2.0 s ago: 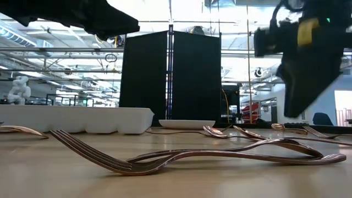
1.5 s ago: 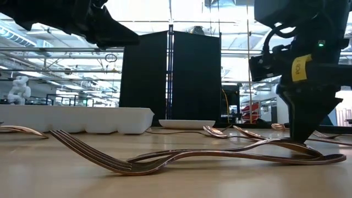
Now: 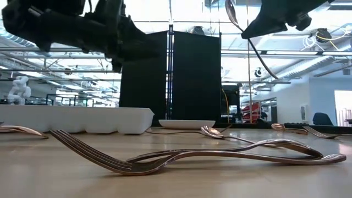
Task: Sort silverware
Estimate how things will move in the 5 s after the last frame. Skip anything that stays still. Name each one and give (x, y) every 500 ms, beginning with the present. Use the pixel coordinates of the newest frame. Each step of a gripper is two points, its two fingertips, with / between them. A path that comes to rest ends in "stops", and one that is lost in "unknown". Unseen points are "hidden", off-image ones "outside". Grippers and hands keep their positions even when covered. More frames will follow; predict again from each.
copper spoon: (249, 38) (256, 67) (217, 37) (195, 35) (181, 33) (178, 34) (166, 37) (136, 41) (75, 88) hidden hidden
robot's left gripper: (159, 54)/(162, 46) (172, 47)/(173, 37) (170, 53)/(172, 44) (171, 44)/(175, 37) (175, 47)/(181, 42) (177, 46)/(179, 44) (178, 47)/(178, 47) (133, 50)/(133, 50) (71, 90)/(71, 90) (52, 117)/(52, 117) (50, 119)/(58, 116)
robot's right gripper: (244, 35)/(244, 35) (245, 63)/(245, 63) (213, 35)/(213, 35) (194, 29)/(194, 29) (179, 25)/(179, 25) (178, 28)/(178, 28) (177, 23)/(180, 28) (182, 40)/(188, 47) (183, 47)/(189, 54) stops

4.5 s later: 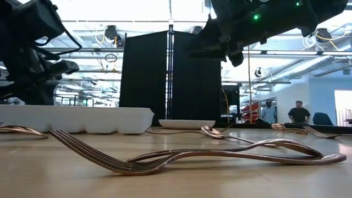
robot's left gripper: (52, 117)/(52, 117) (50, 119)/(58, 116) (88, 89)/(94, 83) (129, 35)/(128, 28) (145, 23)/(143, 16) (150, 53)/(151, 49) (136, 67)/(140, 67) (122, 65)/(125, 66) (119, 67)/(123, 68) (120, 67)/(123, 67) (140, 64)/(139, 63)
robot's right gripper: (184, 50)/(190, 56) (184, 49)/(189, 55) (186, 57)/(190, 63) (207, 94)/(211, 99) (223, 102)/(227, 107) (209, 106)/(212, 108) (174, 104)/(174, 104) (150, 120)/(150, 120) (140, 119)/(140, 119) (176, 101)/(176, 101) (235, 112)/(237, 112)

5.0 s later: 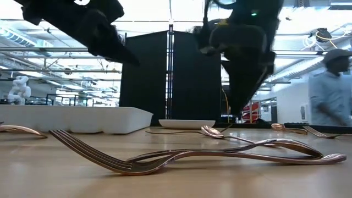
copper spoon: (234, 137) (221, 123) (208, 108) (196, 89) (186, 63) (178, 44) (179, 46) (174, 47) (141, 56) (91, 70) (62, 89)
robot's left gripper: (140, 64)/(139, 63) (147, 63)/(147, 61) (148, 62)/(148, 60) (152, 60)/(154, 56) (173, 47)/(177, 40) (172, 49)/(175, 43) (171, 48)/(175, 43) (172, 43)/(174, 40) (162, 38)/(162, 38) (103, 49)/(103, 49) (70, 91)/(70, 91)
robot's right gripper: (235, 112)/(237, 112) (231, 139)/(239, 138) (231, 134)/(232, 134) (205, 76)/(205, 76) (176, 40)/(176, 40) (178, 44)/(178, 44) (180, 47)/(180, 47) (173, 40)/(173, 40) (179, 32)/(181, 33) (195, 55)/(198, 55) (196, 69)/(198, 69)

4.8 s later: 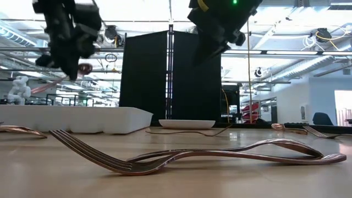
copper spoon: (62, 79) (63, 103) hidden hidden hidden hidden hidden hidden hidden hidden hidden
copper spoon: (12, 130) (12, 130) (12, 130) (12, 130) (12, 130) (12, 130) (12, 130) (11, 129) (27, 85) (40, 62) (43, 74)
robot's left gripper: (74, 79)/(74, 79) (70, 104)/(70, 104) (61, 113)/(64, 112) (53, 98)/(59, 97) (74, 60)/(78, 53) (22, 63)/(14, 49) outside outside outside (74, 39)/(74, 38) (65, 75)/(65, 75)
robot's right gripper: (195, 64)/(197, 64) (200, 71)/(202, 70) (202, 70)/(204, 69) (202, 70)/(204, 69) (199, 69)/(201, 69) (200, 69)/(202, 69) (200, 69)/(202, 69) (200, 69)/(202, 69) (202, 71)/(204, 70) (205, 68)/(207, 67) (204, 68)/(205, 67)

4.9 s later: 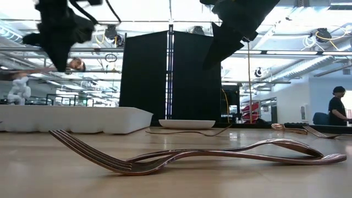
copper spoon: (42, 70) (45, 89) (47, 101) hidden hidden hidden hidden hidden hidden hidden hidden
robot's left gripper: (63, 71)/(63, 71) (65, 93)/(65, 93) (61, 106)/(61, 106) (57, 109)/(61, 111) (96, 90)/(99, 91) (115, 60)/(117, 59) (123, 55)/(125, 52) (130, 36)/(128, 32) (129, 35)/(128, 31) (129, 33)/(127, 29) (129, 33)/(127, 28)
robot's right gripper: (204, 68)/(206, 67) (206, 70)/(207, 69) (211, 77)/(212, 76) (211, 77)/(212, 76) (216, 79)/(216, 78) (252, 74)/(254, 74) (246, 81)/(247, 84) (236, 51)/(231, 59) (220, 76)/(204, 90) (223, 95)/(208, 101) (235, 105)/(220, 108)

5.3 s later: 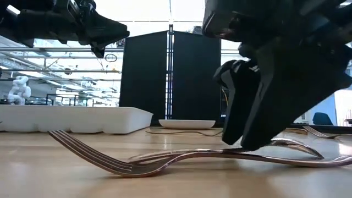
copper spoon: (230, 150) (234, 148) (251, 144) hidden hidden hidden hidden (157, 2) (148, 28) (138, 54) (97, 79)
robot's left gripper: (128, 32)/(127, 28) (128, 32)/(127, 28) (127, 27)/(124, 22) (131, 40)/(130, 32) (143, 18)/(141, 7) outside outside (133, 3)/outside (135, 6)/(134, 5) (152, 36)/(152, 36) (101, 87)/(101, 87)
robot's right gripper: (245, 144)/(228, 140) (253, 151)/(238, 146) (253, 143)/(253, 143) (183, 56)/(183, 56) (149, 1)/(149, 1) outside outside outside (141, 3)/(140, 1) outside (221, 38)/(217, 34)

